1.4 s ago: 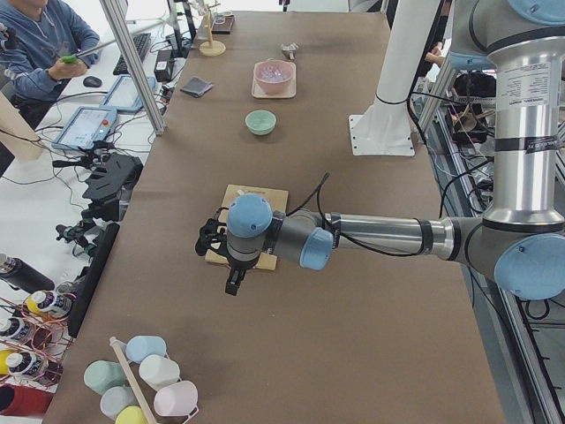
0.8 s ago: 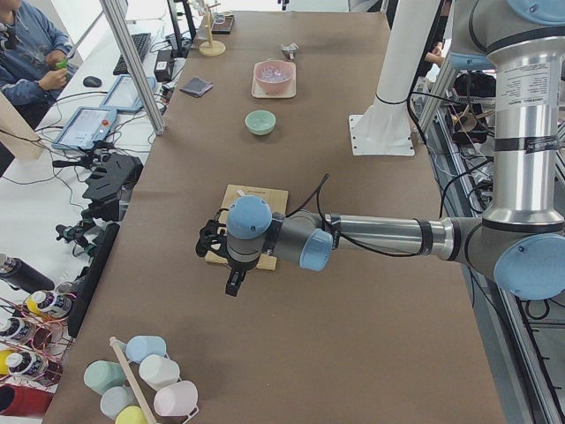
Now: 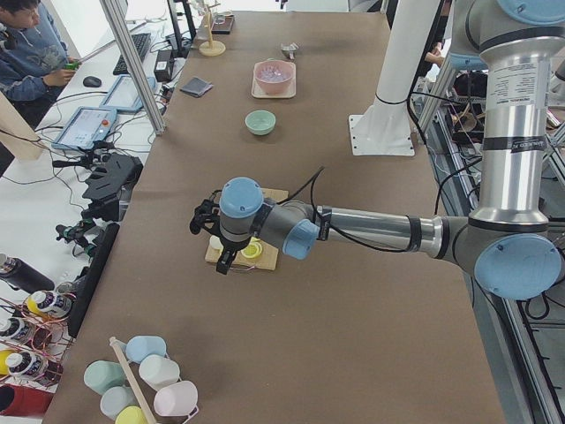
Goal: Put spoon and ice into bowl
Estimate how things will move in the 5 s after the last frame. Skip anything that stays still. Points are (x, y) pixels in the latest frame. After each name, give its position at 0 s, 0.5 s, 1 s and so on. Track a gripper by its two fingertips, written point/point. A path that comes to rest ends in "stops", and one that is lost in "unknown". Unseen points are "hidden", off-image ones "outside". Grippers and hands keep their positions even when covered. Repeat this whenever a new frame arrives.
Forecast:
white spoon: hidden hidden hidden (249, 204) (249, 204) (249, 201) (251, 183) (255, 138) (256, 123) (256, 108) (254, 113)
left gripper: (220, 273)/(224, 272) (220, 239)/(225, 238) (220, 204)/(226, 204) (224, 189)/(231, 189) (232, 196)/(239, 193) (237, 197)/(244, 194) (238, 179)/(244, 176) (242, 137)/(247, 134) (243, 120)/(248, 118) (243, 104)/(248, 103) (240, 104)/(245, 103)
right gripper: (281, 3)/(288, 3) (273, 18)/(280, 21) (265, 34)/(273, 39) (261, 46)/(270, 52) (263, 54)/(272, 61) (264, 60)/(273, 67) (264, 61)/(273, 68) (268, 65)/(275, 71) (269, 66)/(277, 72) (271, 67)/(278, 73) (273, 69)/(279, 74)

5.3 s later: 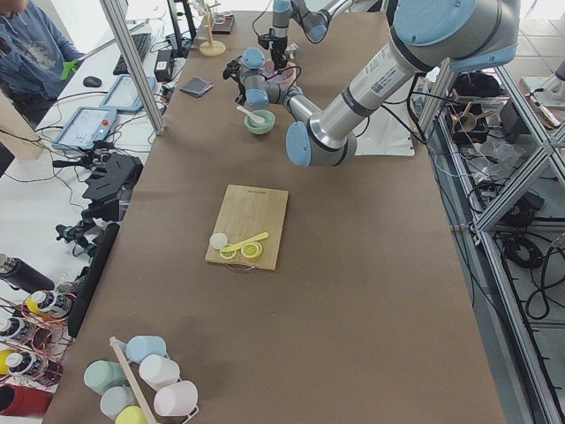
left gripper: (237, 104)/(243, 103) (235, 102)/(240, 101) (227, 119)/(231, 118) (215, 147)/(220, 146) (203, 176)/(208, 175) (203, 209)/(209, 208) (206, 252)/(211, 252) (208, 286)/(213, 286) (210, 299)/(215, 299) (212, 312)/(217, 311) (213, 319)/(218, 318)
right gripper: (275, 70)/(280, 75) (273, 65)/(278, 70) (270, 73)/(275, 78) (266, 89)/(271, 93) (263, 104)/(266, 109) (261, 80)/(266, 85) (259, 41)/(266, 47) (259, 12)/(267, 19) (264, 9)/(270, 16) (269, 6)/(274, 13) (272, 5)/(277, 12)

